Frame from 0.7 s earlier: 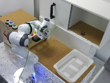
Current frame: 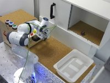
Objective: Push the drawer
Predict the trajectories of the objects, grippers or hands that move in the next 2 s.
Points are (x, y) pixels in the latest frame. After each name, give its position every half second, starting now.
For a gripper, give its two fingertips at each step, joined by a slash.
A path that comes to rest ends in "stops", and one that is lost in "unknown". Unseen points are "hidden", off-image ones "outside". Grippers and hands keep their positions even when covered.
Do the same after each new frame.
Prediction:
wooden drawer with black handle: (31, 36) (30, 36) (28, 35) (25, 33) (23, 32)
gripper: (43, 37)/(42, 37) (43, 37)/(42, 37) (41, 37)/(40, 36) (38, 35)/(37, 34) (35, 33)/(35, 32)

